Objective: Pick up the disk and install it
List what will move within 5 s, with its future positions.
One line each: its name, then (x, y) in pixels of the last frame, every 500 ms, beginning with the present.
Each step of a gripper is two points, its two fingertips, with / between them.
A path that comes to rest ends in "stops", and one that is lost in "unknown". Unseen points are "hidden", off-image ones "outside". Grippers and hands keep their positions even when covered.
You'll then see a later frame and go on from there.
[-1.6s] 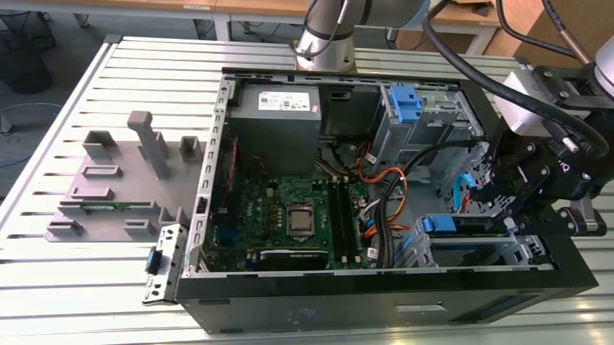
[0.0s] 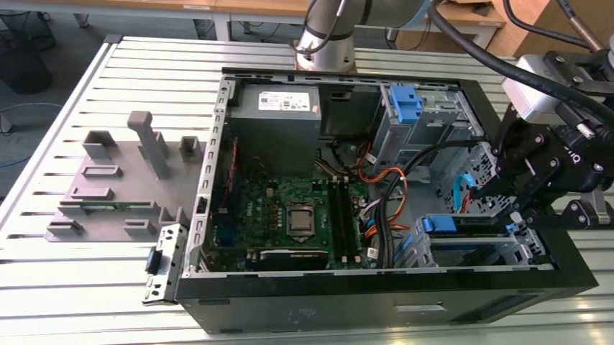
gripper: (490, 194)/(501, 220) (490, 194)/(501, 220) (490, 194)/(501, 220) (490, 192)/(501, 219) (487, 188)/(498, 214) (484, 185)/(495, 210) (480, 181)/(490, 205) (476, 181)/(486, 205) (475, 185)/(485, 208) (475, 187)/(485, 211) (475, 190)/(485, 214)

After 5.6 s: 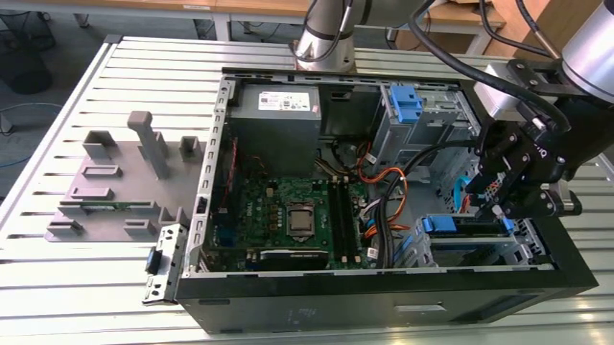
gripper: (475, 191)/(485, 215) (475, 192)/(485, 215) (477, 199)/(482, 208) (478, 201)/(480, 206) (479, 204)/(481, 208) (478, 207)/(480, 211) (478, 209)/(480, 214) stops

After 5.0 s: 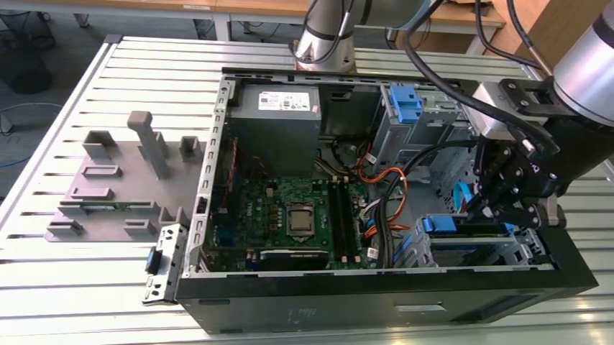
gripper: (475, 211)/(476, 216) (474, 212)/(476, 216) (473, 213)/(475, 217) (473, 214)/(474, 218) (472, 214)/(474, 218) (472, 214)/(474, 219) (471, 211)/(475, 221) (474, 209)/(478, 218) (480, 202)/(485, 211) (486, 195)/(491, 205) (486, 194)/(491, 204)

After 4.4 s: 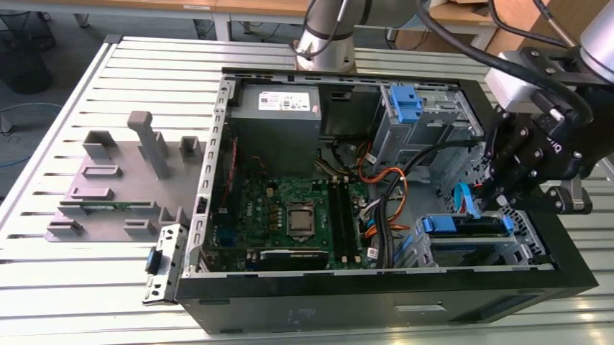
gripper: (486, 196)/(490, 206) (486, 194)/(491, 204) (485, 191)/(489, 201) (482, 186)/(487, 196) (480, 181)/(484, 191) (481, 181)/(485, 190) (485, 181)/(489, 190) (491, 181)/(495, 191) (494, 182)/(498, 191) (498, 182)/(502, 191) (501, 183)/(505, 192)

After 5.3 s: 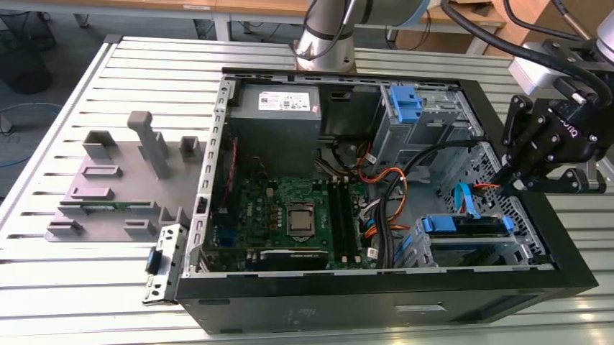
gripper: (501, 183)/(506, 192) (501, 182)/(506, 192) (499, 178)/(509, 197) (502, 179)/(512, 197) (507, 180)/(517, 198) (508, 183)/(517, 201) (507, 184)/(517, 202) (507, 185)/(517, 203) (502, 185)/(511, 203) stops

